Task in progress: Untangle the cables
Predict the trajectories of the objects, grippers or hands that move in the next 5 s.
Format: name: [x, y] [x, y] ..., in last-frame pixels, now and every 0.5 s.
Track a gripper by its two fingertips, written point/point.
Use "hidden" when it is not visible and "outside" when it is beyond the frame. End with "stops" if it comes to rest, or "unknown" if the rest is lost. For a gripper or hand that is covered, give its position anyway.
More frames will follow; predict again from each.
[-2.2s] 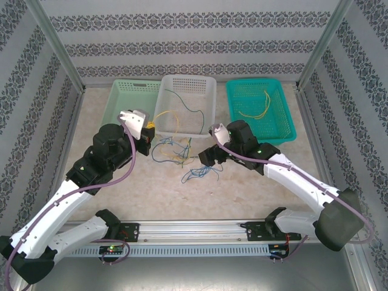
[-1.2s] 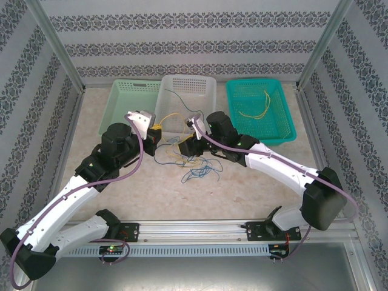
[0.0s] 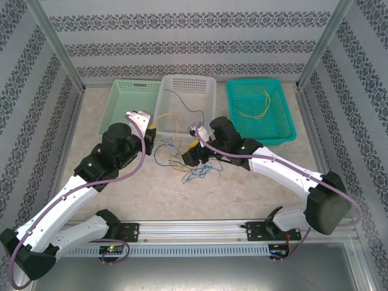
green cable: [179, 156] [178, 156] [175, 157] [171, 158] [169, 158] [169, 158] [168, 158] [172, 156] [193, 151] [206, 148] [207, 139]
yellow cable: [182, 161] [182, 161] [177, 160] [173, 159] [170, 159] [170, 158] [170, 158] [172, 157] [179, 154] [179, 162] [178, 163]
yellow cable: [169, 139] [169, 139] [166, 138] [163, 138] [161, 138] [161, 136] [161, 136] [161, 134] [161, 135] [165, 150] [164, 158]
robot's left gripper: [154, 126]/[154, 127] [154, 127]/[155, 127] [146, 125]/[146, 125] [143, 125]/[143, 125] [149, 124]/[149, 125] [149, 124]/[150, 124] [149, 124]/[150, 125] [147, 124]/[147, 124] [141, 126]/[141, 126] [146, 137]/[146, 137] [146, 147]/[156, 151]
robot's right gripper: [181, 157]/[189, 149] [177, 152]/[177, 152] [212, 139]/[212, 139] [228, 141]/[228, 141] [213, 162]/[226, 160] [190, 163]/[200, 157] [175, 160]/[185, 154] [180, 158]/[180, 158] [210, 153]/[210, 153] [224, 154]/[224, 153] [221, 145]/[221, 145]

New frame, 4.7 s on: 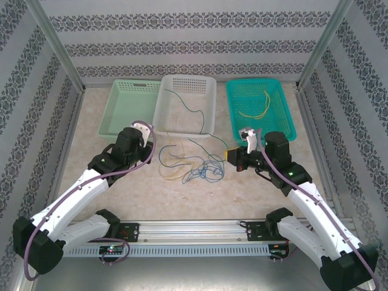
green cable: [211, 147] [204, 134] [197, 131] [193, 128] [194, 125] [197, 123] [200, 124] [200, 125] [198, 135] [194, 137] [190, 135]
robot's left gripper: [149, 143]/[150, 143] [144, 147]/[159, 152] [180, 141]/[190, 154] [194, 137]/[201, 152] [201, 142]/[201, 143] [207, 142]/[207, 142] [203, 146]/[203, 146] [193, 141]/[201, 143] [166, 124]/[184, 128] [176, 122]/[187, 119] [184, 114]/[190, 110]
robot's right gripper: [224, 153]/[224, 153] [218, 140]/[218, 140] [208, 128]/[208, 128] [203, 129]/[203, 129] [203, 130]/[203, 130] [202, 123]/[202, 123] [198, 129]/[198, 129] [198, 124]/[198, 124] [198, 129]/[198, 129] [193, 132]/[193, 132] [188, 134]/[188, 134]

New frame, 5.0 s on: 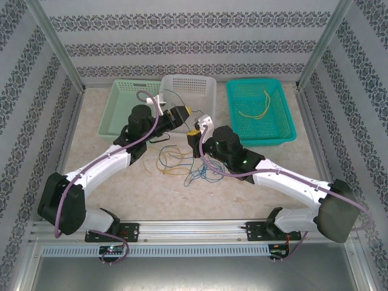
green cable: [190, 135] [189, 133] [190, 126] [193, 108] [191, 100] [181, 104] [177, 104] stops
yellow cable: [162, 159] [162, 159] [162, 159] [162, 159] [162, 159] [162, 159] [162, 159] [161, 155] [162, 150] [162, 146] [163, 142]
robot's left gripper: [184, 113]/[190, 110] [186, 104]/[186, 104] [160, 107]/[180, 112] [145, 117]/[168, 121] [142, 126]/[165, 129] [136, 146]/[156, 146] [132, 160]/[147, 156] [144, 157]/[144, 157] [145, 145]/[145, 145] [150, 134]/[150, 134] [153, 135]/[153, 135]
robot's right gripper: [188, 134]/[188, 134] [187, 133]/[188, 133] [190, 121]/[191, 121] [198, 83]/[198, 83] [195, 93]/[196, 93] [190, 99]/[201, 101] [191, 103]/[202, 103] [196, 110]/[208, 110] [189, 125]/[201, 124] [187, 131]/[197, 132] [183, 148]/[191, 148]

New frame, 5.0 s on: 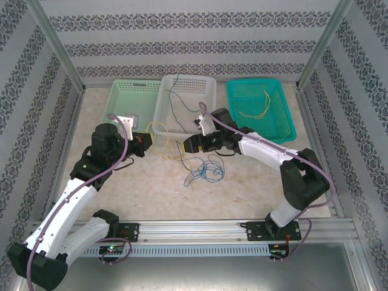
yellow cable: [184, 162] [182, 161] [183, 159] [182, 157] [180, 155] [179, 151] [181, 145] [186, 141] [192, 139] [195, 143] [198, 147]
yellow cable: [163, 142] [163, 143] [163, 143] [164, 143] [164, 143] [164, 144] [165, 145] [168, 147] [171, 149] [174, 150] [178, 150]
robot's left gripper: [153, 135]/[153, 135] [153, 136]/[153, 136] [152, 137]/[152, 137] [152, 138]/[152, 138] [152, 138]/[152, 138] [152, 139]/[152, 139] [155, 142]/[155, 142] [153, 148]/[153, 148] [150, 154]/[150, 154] [158, 166]/[159, 166] [153, 165]/[161, 166]
robot's right gripper: [183, 148]/[191, 148] [179, 157]/[184, 156] [183, 158]/[188, 158] [189, 152]/[197, 153] [186, 155]/[192, 156] [189, 157]/[189, 157] [195, 142]/[196, 142] [202, 136]/[202, 136] [211, 132]/[211, 132] [206, 139]/[206, 139] [211, 140]/[211, 140]

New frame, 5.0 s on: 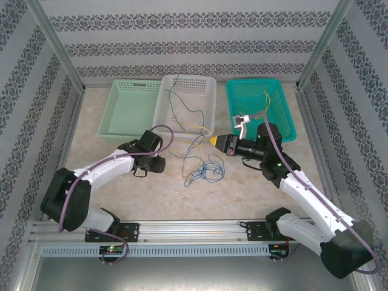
yellow cable: [198, 147] [197, 143] [197, 140] [198, 137] [199, 133] [199, 132] [199, 132] [212, 119] [215, 130] [218, 141] [213, 146]
yellow cable: [178, 150] [180, 150] [181, 150] [182, 147] [184, 142] [184, 142] [184, 142] [182, 141] [172, 139] [169, 142] [170, 143]
robot's left gripper: [153, 165]/[161, 166] [144, 151]/[162, 154] [150, 145]/[167, 149] [173, 136]/[183, 139] [177, 133]/[185, 135] [180, 129]/[186, 130] [184, 129]/[184, 129] [175, 129]/[176, 129] [149, 127]/[149, 127] [138, 130]/[138, 130] [141, 130]/[141, 130]
robot's right gripper: [211, 140]/[211, 140] [212, 138]/[212, 138] [210, 138]/[210, 138] [210, 133]/[210, 133] [209, 130]/[210, 130] [209, 130]/[210, 130] [210, 129]/[210, 129] [234, 120]/[234, 120] [253, 141]/[253, 141] [261, 148]/[261, 148] [251, 150]/[252, 150]

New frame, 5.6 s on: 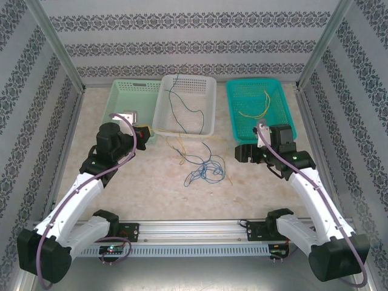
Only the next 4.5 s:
yellow cable: [207, 151] [211, 163] [211, 163] [211, 163] [219, 154] [230, 137] [255, 85] [258, 91] [254, 106] [258, 109]
yellow cable: [172, 144] [175, 146] [175, 146] [175, 146] [171, 160] [168, 172] stops
robot's left gripper: [149, 127]/[149, 127] [154, 130]/[154, 130] [154, 130]/[154, 130] [154, 129]/[154, 129] [146, 128]/[165, 132] [150, 136]/[169, 141] [151, 138]/[170, 142] [150, 139]/[169, 143] [151, 140]/[169, 144] [149, 154]/[166, 154]
robot's right gripper: [237, 152]/[253, 151] [211, 141]/[224, 132] [208, 150]/[217, 142] [209, 156]/[211, 153] [211, 151]/[211, 151] [236, 119]/[236, 119] [263, 89]/[264, 88] [265, 90]/[265, 90] [251, 115]/[260, 112] [240, 102]/[260, 96]

